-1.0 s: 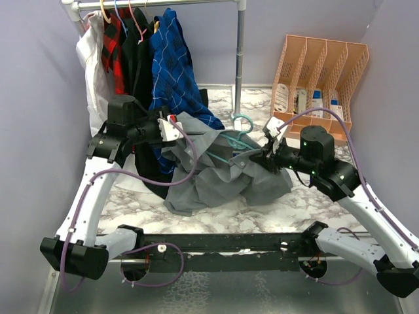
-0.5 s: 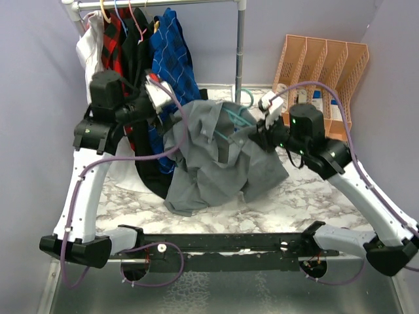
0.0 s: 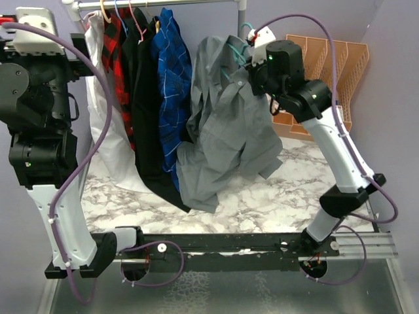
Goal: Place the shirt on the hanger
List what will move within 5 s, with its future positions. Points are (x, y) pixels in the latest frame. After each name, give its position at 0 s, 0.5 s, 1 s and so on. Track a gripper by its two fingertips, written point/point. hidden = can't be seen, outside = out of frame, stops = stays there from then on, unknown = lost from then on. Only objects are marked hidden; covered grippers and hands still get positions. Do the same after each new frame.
grey button-up shirt: (227, 127) (222, 115) (221, 100) (220, 96) (221, 97) (221, 92) stops
teal plastic hanger: (234, 58) (221, 45) (213, 32) (209, 31) (213, 35) (219, 26) (209, 22) (208, 22) (213, 23) (216, 25) (216, 26)
robot's left gripper: (28, 36)/(78, 37) (32, 54)/(74, 46) (48, 54)/(87, 49) (62, 59)/(99, 57) (67, 59)/(103, 58) (73, 60)/(108, 60) (78, 61)/(112, 62) (87, 62)/(120, 65) (94, 66)/(126, 69) (97, 71)/(128, 74) (85, 80)/(118, 84)
robot's right gripper: (249, 78)/(252, 77) (231, 65)/(234, 64) (229, 44)/(231, 43) (224, 46)/(226, 45) (225, 51)/(227, 49) (231, 41)/(233, 39) (221, 38)/(223, 37) (218, 37)/(221, 36) (227, 37)/(230, 36) (224, 48)/(247, 38) (269, 39)/(300, 33)

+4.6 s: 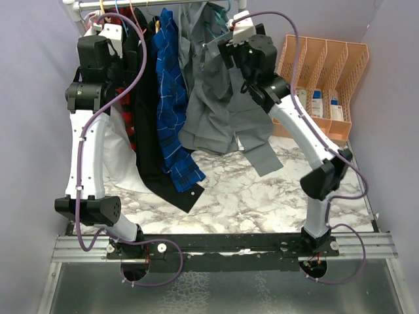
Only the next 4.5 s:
robot's left gripper: (98, 72)/(128, 75) (79, 82)/(113, 86) (58, 117)/(93, 115) (79, 149)/(109, 142) (100, 151)/(127, 147) (98, 153)/(125, 148) (94, 153)/(121, 148) stops
robot's right gripper: (227, 48)/(251, 38) (271, 55)/(299, 52) (264, 130)/(287, 131) (273, 139)/(294, 130) (264, 144)/(285, 137) (354, 146)/(346, 94) (391, 173)/(375, 99) (385, 176)/(373, 104) (368, 100)/(366, 72) (306, 105)/(322, 110)

